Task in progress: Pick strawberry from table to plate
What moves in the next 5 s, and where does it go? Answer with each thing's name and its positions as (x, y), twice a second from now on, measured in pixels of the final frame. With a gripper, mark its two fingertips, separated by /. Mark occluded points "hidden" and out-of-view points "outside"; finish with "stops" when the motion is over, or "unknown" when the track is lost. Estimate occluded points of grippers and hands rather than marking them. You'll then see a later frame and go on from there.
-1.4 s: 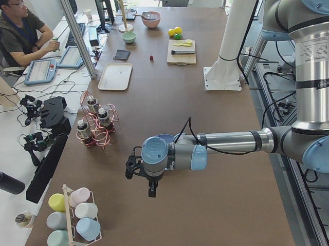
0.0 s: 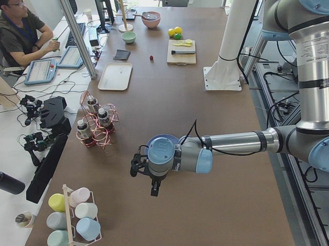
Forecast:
blue plate: (164, 152) (164, 152) (164, 152) (164, 152) (164, 152) (164, 152) (163, 150) (160, 136) (157, 111) (159, 91) (164, 80)
robot's left gripper: (155, 191)/(158, 172) (155, 191)/(158, 171) (154, 180)/(157, 163) (154, 179)/(157, 163) (156, 179)/(158, 163) (159, 176)/(160, 162) (160, 169)/(160, 167) (158, 158)/(158, 156) (158, 125)/(158, 124) (163, 98)/(163, 97) (171, 86)/(170, 86)
robot's right gripper: (168, 6)/(166, 2) (168, 6)/(167, 2) (168, 6)/(167, 2) (167, 6)/(166, 2) (167, 6)/(166, 2) (167, 6)/(166, 3) (167, 6)/(166, 2) (166, 6)/(165, 2) (164, 10)/(162, 7) (160, 23)/(158, 19) (159, 38)/(158, 34)

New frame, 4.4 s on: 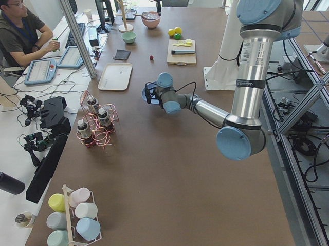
blue plate: (157, 94) (163, 83) (167, 76) (168, 75) stops
red strawberry: (152, 58) (152, 58) (152, 58) (152, 58) (152, 58) (152, 58) (153, 57) (154, 56) (165, 64) (172, 70) (171, 72)
robot's left gripper: (161, 105)/(161, 104) (169, 88)/(169, 88) (172, 85)/(172, 84) (173, 85)/(173, 84) (174, 85)/(173, 84) (175, 88)/(172, 81) (176, 89)/(172, 80) (172, 89)/(169, 79) (154, 107)/(154, 96) (148, 117)/(149, 105) (149, 118)/(149, 106)
robot's right gripper: (161, 18)/(159, 15) (159, 34)/(158, 30) (157, 50)/(156, 46) (154, 57)/(154, 53) (153, 60)/(153, 55) (153, 60)/(153, 56) (152, 60)/(152, 58) (152, 57)/(152, 55) (167, 66)/(167, 64) (174, 73)/(174, 72) (171, 75)/(171, 73)

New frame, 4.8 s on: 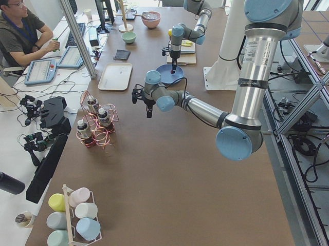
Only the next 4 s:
robot's left gripper: (149, 118)/(149, 106) (149, 118)/(149, 106) (147, 117)/(148, 106) (137, 127)/(140, 114) (134, 152)/(140, 137) (137, 175)/(142, 157) (136, 182)/(142, 163) (142, 187)/(146, 168) (142, 188)/(147, 168)
robot's right gripper: (173, 74)/(172, 72) (170, 76)/(170, 74) (167, 72)/(167, 68) (154, 45)/(154, 41) (155, 17)/(154, 13) (163, 2)/outside (166, 0)/outside stops

